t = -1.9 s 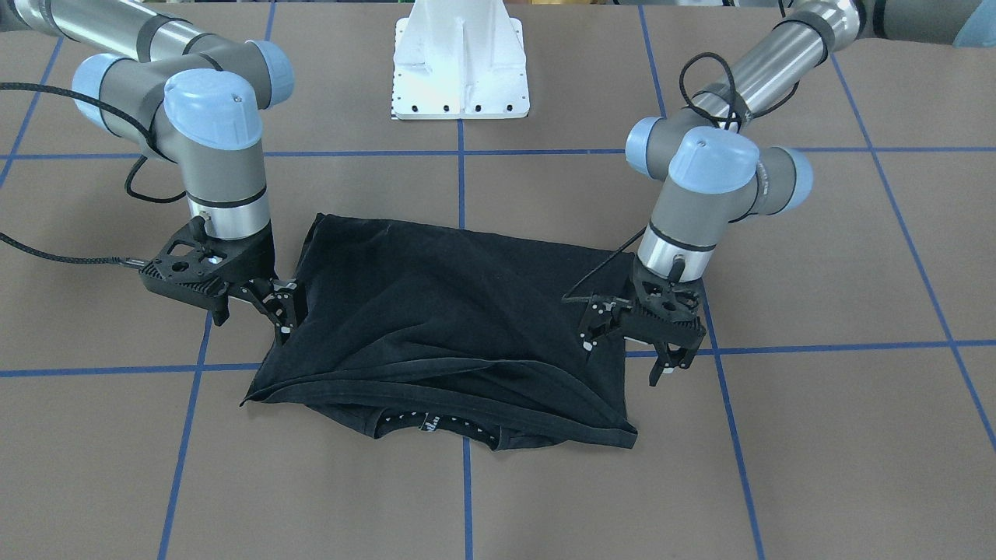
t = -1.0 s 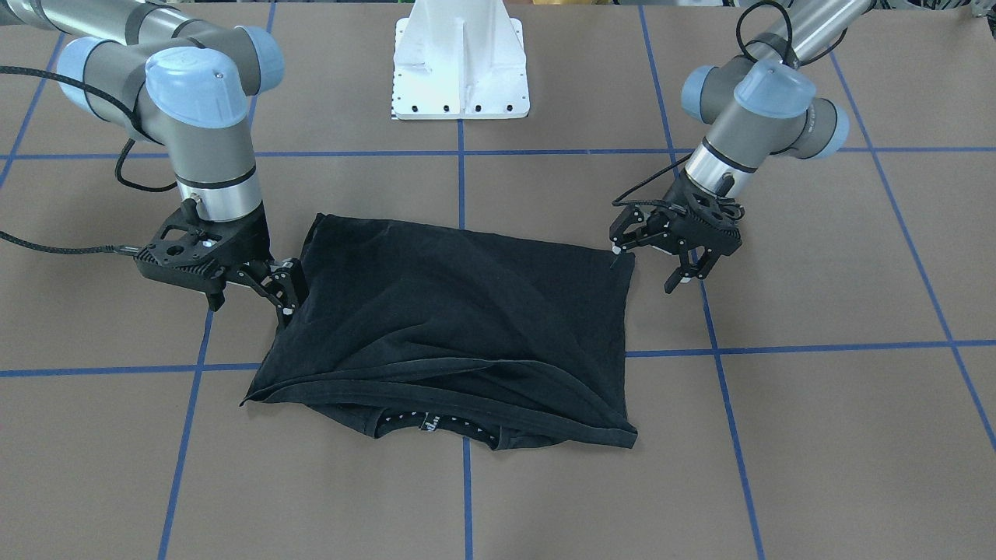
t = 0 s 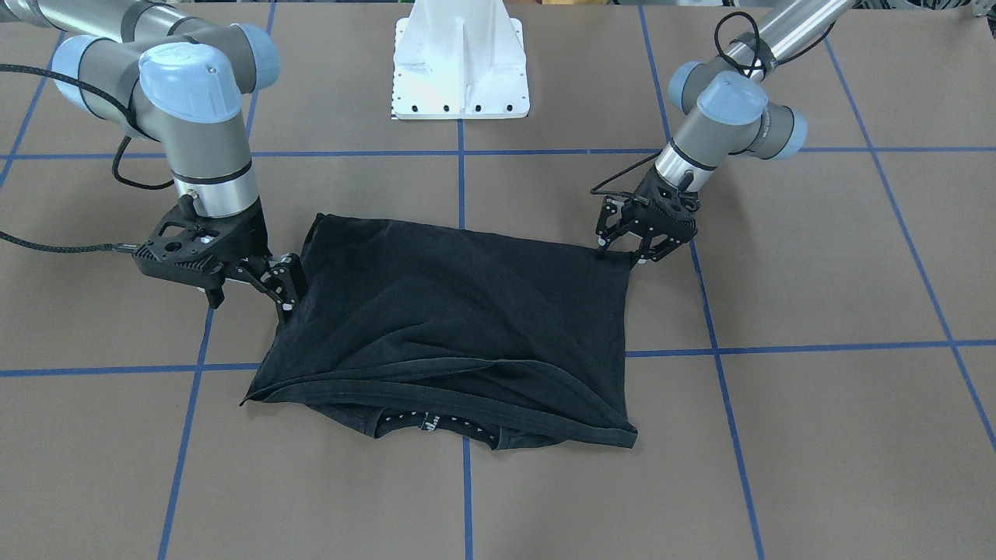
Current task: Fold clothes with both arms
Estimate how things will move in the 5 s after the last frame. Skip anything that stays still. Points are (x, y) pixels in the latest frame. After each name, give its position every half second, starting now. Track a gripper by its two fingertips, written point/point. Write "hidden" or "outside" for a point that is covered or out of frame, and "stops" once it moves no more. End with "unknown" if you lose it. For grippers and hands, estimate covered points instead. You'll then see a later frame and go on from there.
black garment: (456, 333) (472, 337) (487, 341) (543, 365) (597, 390) stops
robot's left gripper: (629, 270)/(596, 254) (619, 267)/(607, 261) (655, 292)/(654, 292) (759, 377)/(758, 376) (778, 464)/(777, 464) (803, 485)/(771, 471) (831, 466)/(763, 435) (833, 459)/(766, 429) stops
robot's right gripper: (284, 320)/(222, 306) (286, 319)/(223, 306) (289, 319)/(227, 305) (297, 316)/(234, 303) (302, 312)/(239, 301) (336, 318)/(274, 309) (426, 366)/(368, 356) (478, 381)/(428, 371) (483, 375)/(440, 366) (476, 375)/(441, 368) (475, 375)/(444, 369)

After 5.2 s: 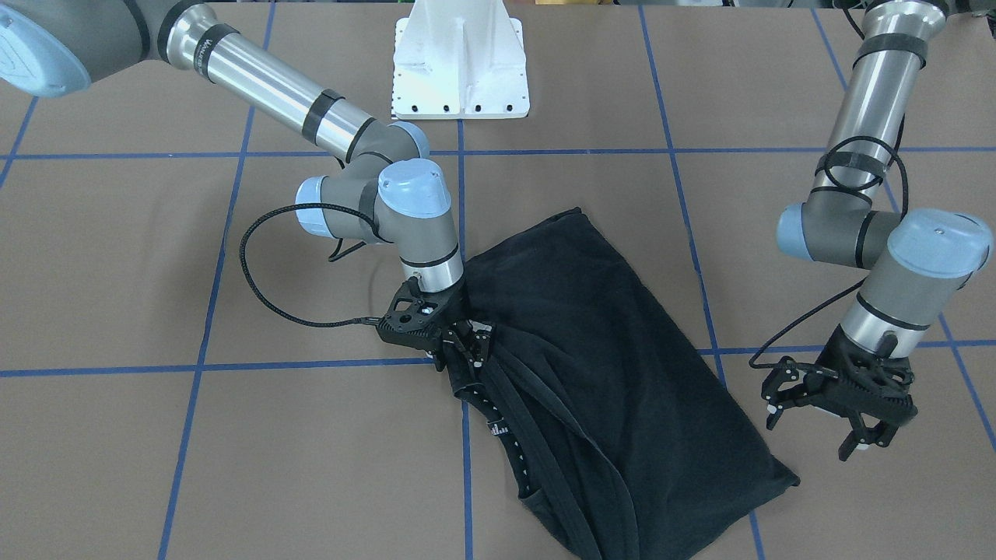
black garment: (599, 394) (599, 394) (597, 392) (577, 371) (560, 358) (545, 347) (529, 336) stops
robot's right gripper: (476, 375)/(445, 369) (473, 373)/(460, 370) (472, 367)/(470, 367) (465, 304)/(463, 304) (432, 249)/(431, 249) (420, 248)/(418, 248) (415, 254)/(410, 254) (424, 253)/(376, 251) (486, 285)/(431, 279) (489, 320)/(453, 316) (491, 331)/(473, 328)

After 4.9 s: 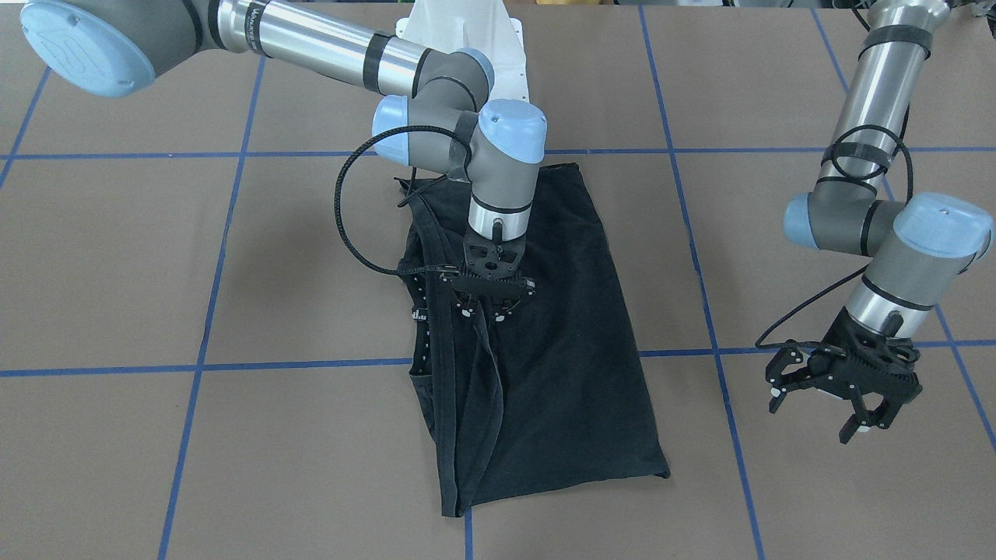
robot's right gripper: (490, 330)/(473, 328) (494, 329)/(474, 326) (487, 327)/(481, 326) (480, 326)/(480, 326) (456, 331)/(456, 331) (402, 315)/(402, 315) (416, 309)/(388, 307) (450, 264)/(394, 257) (450, 236)/(400, 228) (439, 239)/(402, 235) (451, 240)/(414, 236)

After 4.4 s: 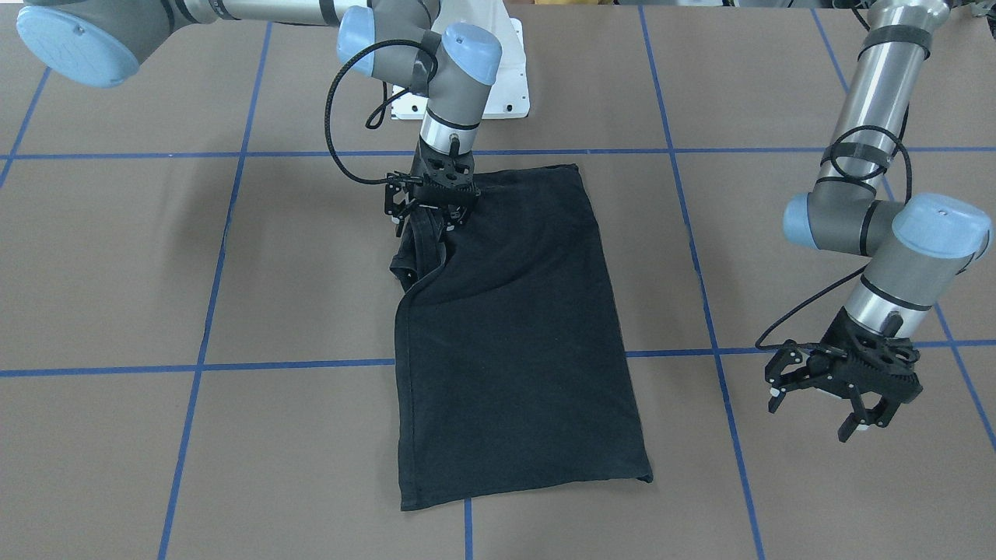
black garment: (512, 339) (512, 339) (512, 339) (512, 339) (512, 339) (506, 332) (500, 324) stops
robot's left gripper: (837, 437)/(772, 410) (837, 437)/(772, 410) (837, 437)/(772, 410) (837, 437)/(772, 410) (836, 437)/(771, 409) (835, 437)/(771, 410) (835, 437)/(771, 410) (831, 435)/(766, 408) (787, 380)/(730, 355) (697, 271)/(651, 249) (620, 197)/(584, 182)
robot's right gripper: (439, 239)/(399, 234) (448, 238)/(411, 234) (449, 244)/(413, 239) (435, 246)/(418, 244) (431, 244)/(431, 244) (429, 239)/(429, 239) (396, 213)/(396, 213) (404, 215)/(378, 210) (414, 179)/(356, 169) (395, 141)/(342, 135) (404, 132)/(356, 129)

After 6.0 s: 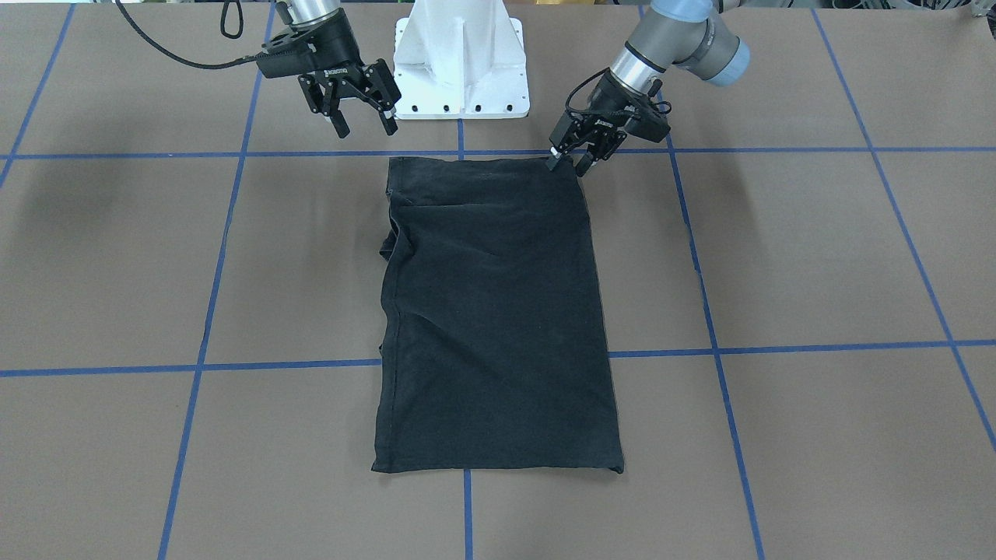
robot's left gripper: (579, 175)/(549, 168) (570, 173)/(552, 169) (564, 170)/(552, 167) (558, 168)/(557, 168) stops
robot's right gripper: (392, 135)/(348, 137) (393, 135)/(349, 138) (393, 135)/(348, 138) (398, 146)/(354, 147) (437, 188)/(398, 183) (440, 211)/(405, 200) (443, 206)/(409, 195) (444, 201)/(409, 188) (442, 204)/(408, 191) (448, 205)/(417, 193) (458, 209)/(428, 198)

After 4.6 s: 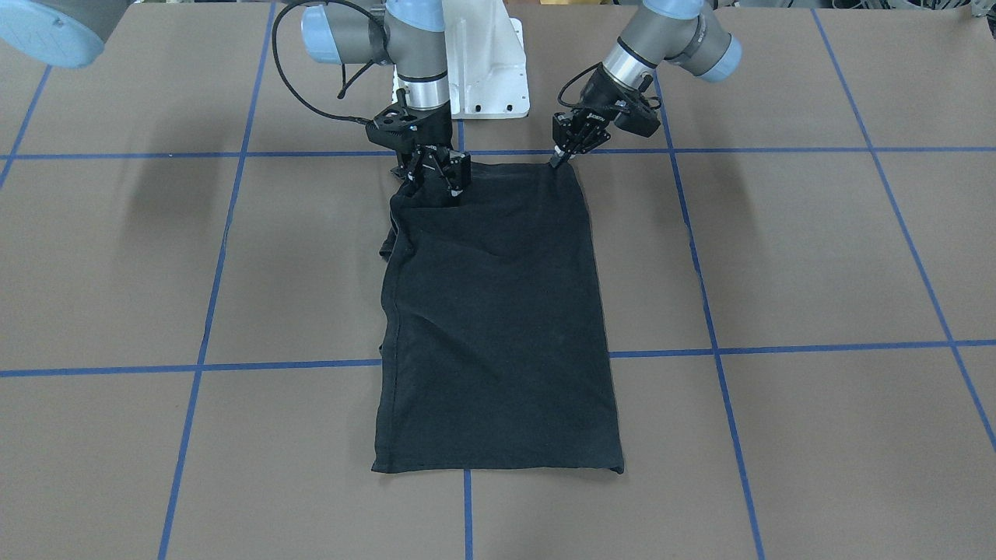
black garment: (493, 322) (493, 322) (493, 320) (493, 318) (476, 275) (452, 216) (440, 203) (440, 232) (441, 259) (442, 267) (444, 274)
robot's left gripper: (555, 168)/(554, 168) (554, 168)/(553, 168) (554, 168)/(553, 168) (551, 163)/(550, 163) (537, 120)/(536, 120) (532, 60)/(531, 60) (506, 96)/(505, 95) (515, 164)/(514, 163) (512, 221)/(511, 221) (520, 251)/(519, 251) (531, 264)/(530, 264)
robot's right gripper: (454, 206)/(423, 195) (456, 210)/(429, 199) (445, 204)/(439, 202) (442, 202)/(438, 200) (417, 167)/(413, 166) (389, 76)/(384, 75) (382, 103)/(378, 102) (403, 171)/(398, 169) (404, 214)/(399, 212) (422, 253)/(417, 251) (414, 278)/(410, 276)

